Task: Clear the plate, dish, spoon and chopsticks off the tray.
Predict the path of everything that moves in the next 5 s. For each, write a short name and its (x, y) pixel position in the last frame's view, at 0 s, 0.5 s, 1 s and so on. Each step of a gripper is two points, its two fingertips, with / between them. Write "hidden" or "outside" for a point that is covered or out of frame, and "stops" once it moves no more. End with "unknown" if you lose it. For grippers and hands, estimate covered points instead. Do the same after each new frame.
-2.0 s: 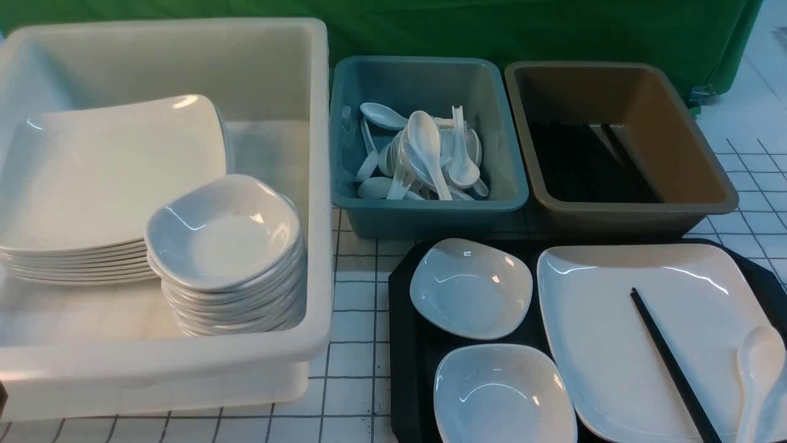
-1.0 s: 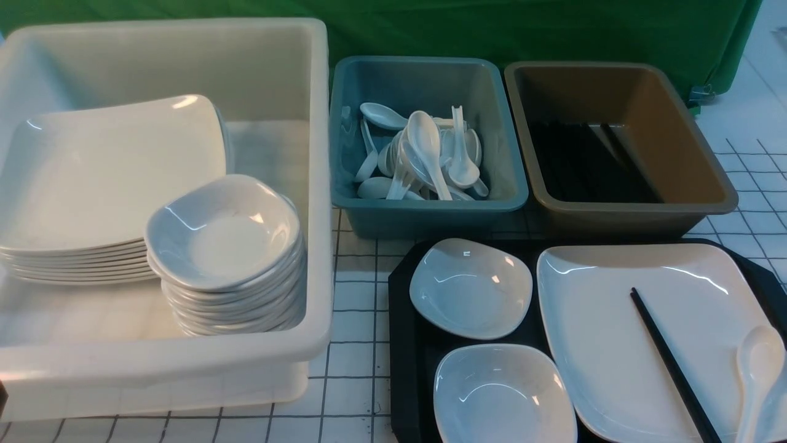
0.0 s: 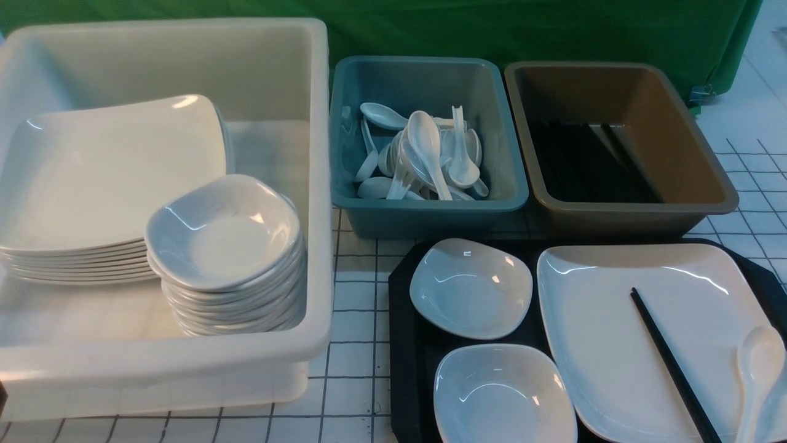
white soup spoon: (757, 379) (757, 379) (757, 379) (757, 379) (757, 379) (757, 379) (755, 378) (748, 354) (777, 266) (574, 95) (448, 158)
robot's right gripper: outside outside outside outside (723, 376)/(775, 386) (706, 402)/(757, 411) (712, 391)/(757, 397) (714, 380)/(732, 382) (762, 302)/(780, 303) (552, 105)/(566, 105) (437, 109)/(462, 107)

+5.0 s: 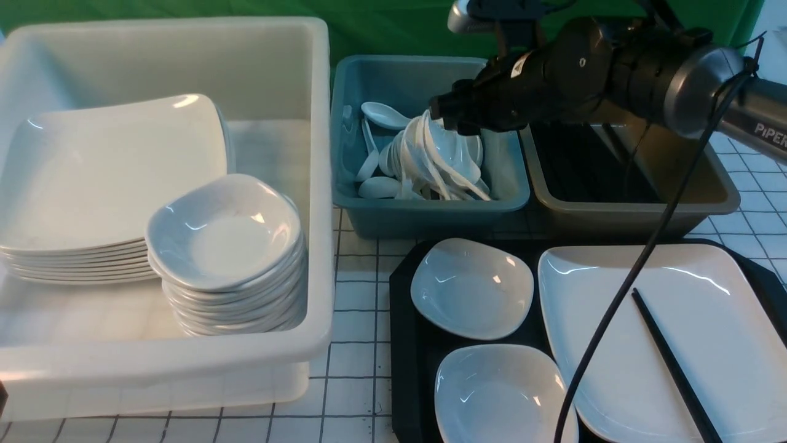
black chopsticks: (678, 370) (678, 370) (678, 370) (678, 370) (684, 274) (678, 189) (619, 153) (594, 157) (594, 164) stops
robot's right gripper: (437, 109)/(462, 107) (597, 24)/(600, 23) (737, 322)/(739, 321) (653, 383)/(685, 375) (660, 384)/(670, 381) (643, 120)/(655, 118) (584, 87)/(595, 87) (616, 103)/(632, 103) outside outside outside

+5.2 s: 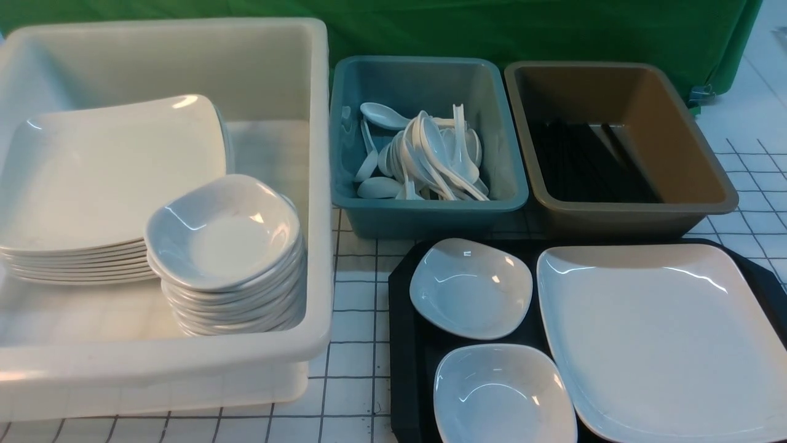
small white dish: (504, 399) (504, 399) (504, 399) (504, 399) (504, 399) (504, 399) (501, 404) (513, 388) (326, 212) (232, 192) (194, 214)
robot's left gripper: outside outside (273, 218)/(274, 217) (449, 408)/(454, 410) (438, 351)/(467, 367) (440, 350)/(470, 372) (450, 377)/(469, 389) (469, 351)/(471, 352) (287, 162)/(290, 163) (100, 183)/(103, 182) (130, 205)/(138, 201)

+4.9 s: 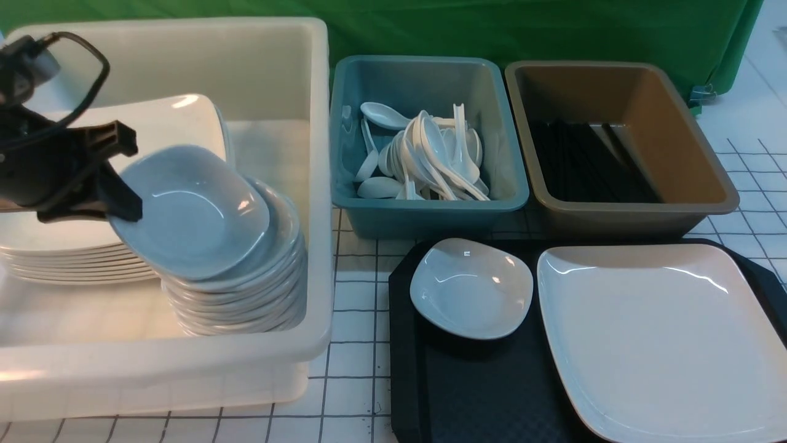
small white dish: (189, 212) (210, 221) (224, 228) stops
small white dish: (471, 288) (471, 288) (471, 288) (471, 288) (471, 288) (471, 286) (471, 283) (471, 281) hidden (433, 201) (241, 176)
robot's left gripper: (127, 205)/(130, 203) (97, 193)/(137, 179) (219, 139)/(230, 133) (433, 280)/(434, 281) (460, 330)/(473, 362) (481, 303)/(490, 336) (501, 308)/(506, 322) (491, 302)/(500, 334) (492, 311)/(494, 314) (489, 207)/(491, 208) (261, 142)/(264, 144)

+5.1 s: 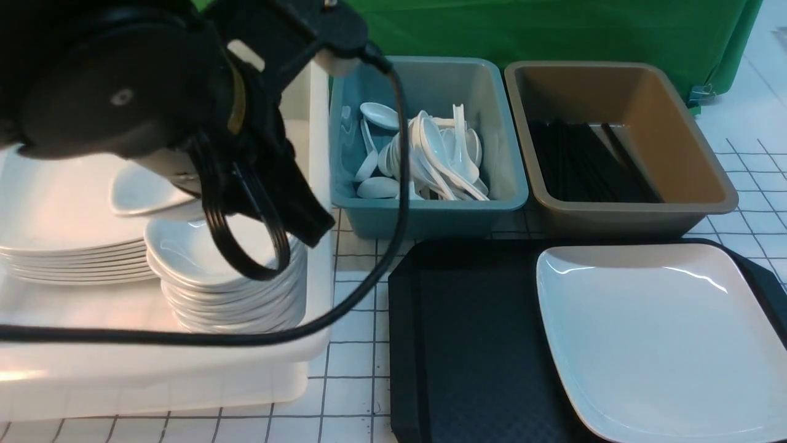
small white dish: (189, 170) (189, 207) (215, 220) (221, 221) stops
robot's left gripper: (253, 168)/(255, 170) (238, 195)/(240, 196) (231, 192)/(267, 213) (253, 137)/(310, 152) (455, 290)/(456, 290) (523, 349)/(554, 346) (505, 388)/(548, 376) (515, 376)/(556, 363) (526, 372)/(566, 357) (558, 368)/(602, 359) (556, 380)/(597, 363)

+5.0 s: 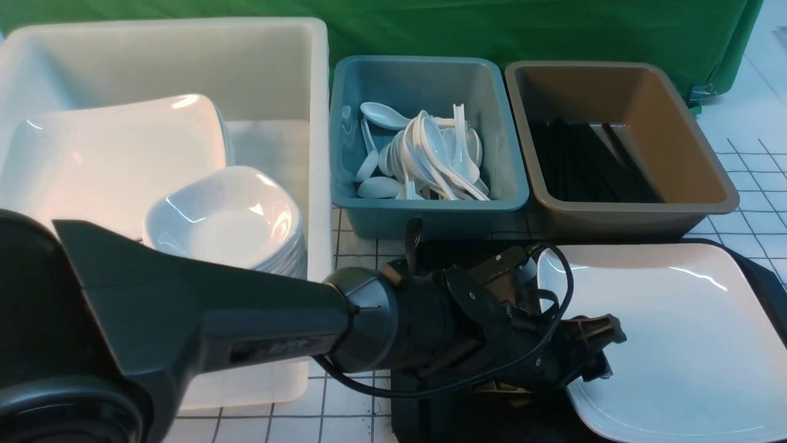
large white square plate: (667, 345) (669, 341) (687, 328) (672, 307) (439, 218) (206, 129) (71, 94) (89, 125) (106, 140) (111, 167) (111, 167)
robot's left gripper: (556, 380)/(597, 363) (578, 365)/(598, 355) (592, 353)/(604, 348) (625, 305)/(628, 305) (536, 82)/(539, 80) outside outside outside outside outside/(15, 166) (23, 173)/(24, 173)

